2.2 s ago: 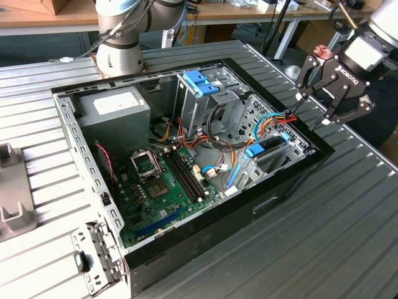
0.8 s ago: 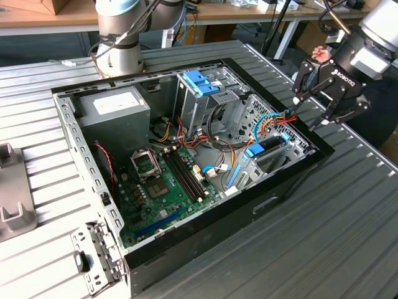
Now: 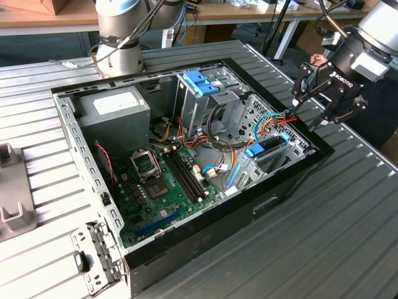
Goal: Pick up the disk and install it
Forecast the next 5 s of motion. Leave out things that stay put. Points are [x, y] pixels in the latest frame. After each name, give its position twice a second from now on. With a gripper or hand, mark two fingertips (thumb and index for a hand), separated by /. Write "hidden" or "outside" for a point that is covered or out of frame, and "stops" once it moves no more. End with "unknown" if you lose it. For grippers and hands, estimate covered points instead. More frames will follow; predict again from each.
hand in white glove on the left: outside outside outside outside outside outside [286, 70]/[278, 65] [286, 61]/[278, 57] [286, 49]/[278, 45] [281, 44]/[275, 40] outside
gripper: [293, 113]/[310, 125] [292, 113]/[310, 125] [292, 114]/[310, 126] [292, 115]/[310, 126] [293, 115]/[309, 125] [298, 120]/[303, 122] [299, 120]/[302, 122] [299, 120]/[302, 122] [295, 121]/[299, 123] [290, 123]/[293, 126] [285, 125]/[289, 128]

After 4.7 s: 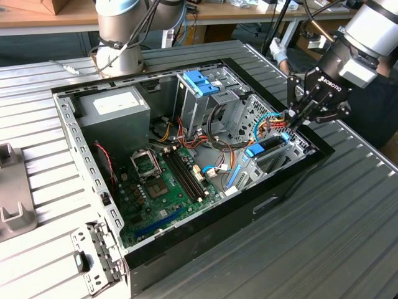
multicolored power cable with black connector: [272, 125] [269, 126] [266, 126] [263, 127] [264, 128] [265, 130] [267, 131] [268, 131] [270, 131] stops
gripper: [288, 124]/[292, 127] [283, 126]/[287, 128] [278, 128]/[282, 131] [276, 129]/[280, 132] [276, 129]/[280, 132] [276, 129]/[280, 132] [275, 128]/[282, 133] [275, 128]/[283, 132] [278, 130]/[286, 135] [283, 132]/[291, 137] [287, 131]/[295, 135]

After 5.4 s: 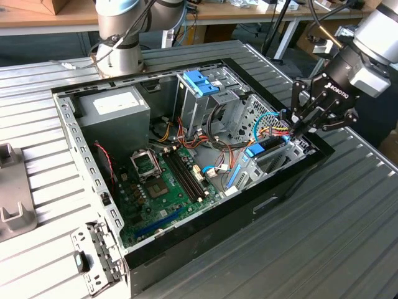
hand in white glove on the left: outside outside outside outside outside outside [303, 76]/[297, 75] outside outside [302, 61]/[295, 55] [300, 57]/[294, 50]
bare hand on the right: outside outside [323, 60]/[318, 60] [325, 61]/[319, 64] [324, 61]/[318, 65] [322, 60]/[316, 64] [320, 58]/[314, 64] outside outside [319, 44]/[313, 46] [315, 56]/[309, 58]

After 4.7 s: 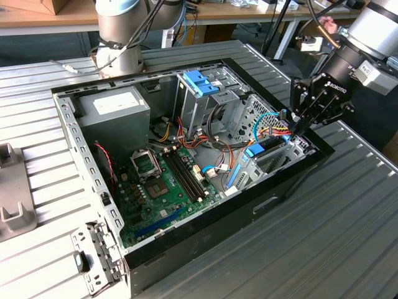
hand in white glove on the left: outside [300, 57]/[294, 50] outside [301, 74]/[296, 73] [306, 60]/[301, 56] outside outside [293, 75]/[288, 73] [296, 69]/[291, 65] [299, 69]/[295, 65] [303, 73]/[298, 70]
bare hand on the right: [326, 21]/[320, 19] [312, 68]/[305, 71] outside outside outside [312, 50]/[305, 52] [312, 47]/[305, 49] [313, 43]/[305, 44] outside outside outside
gripper: [292, 128]/[299, 131] [292, 128]/[299, 131] [292, 128]/[299, 131] [292, 128]/[299, 131] [290, 125]/[296, 128] stops

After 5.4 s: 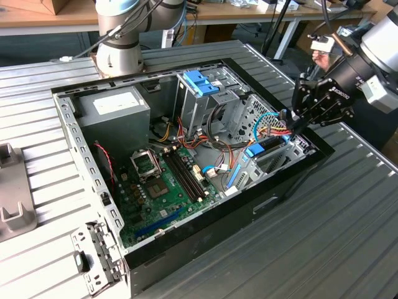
hand in white glove on the left: [306, 75]/[302, 74] [308, 71]/[301, 67] [311, 69]/[303, 66] [307, 73]/[298, 72] [305, 77]/[297, 76] [306, 79]/[301, 78] outside outside outside outside outside
bare hand on the right: [319, 54]/[313, 56] [328, 57]/[323, 55] outside outside [314, 72]/[307, 75] [317, 82]/[312, 82] outside outside outside outside outside

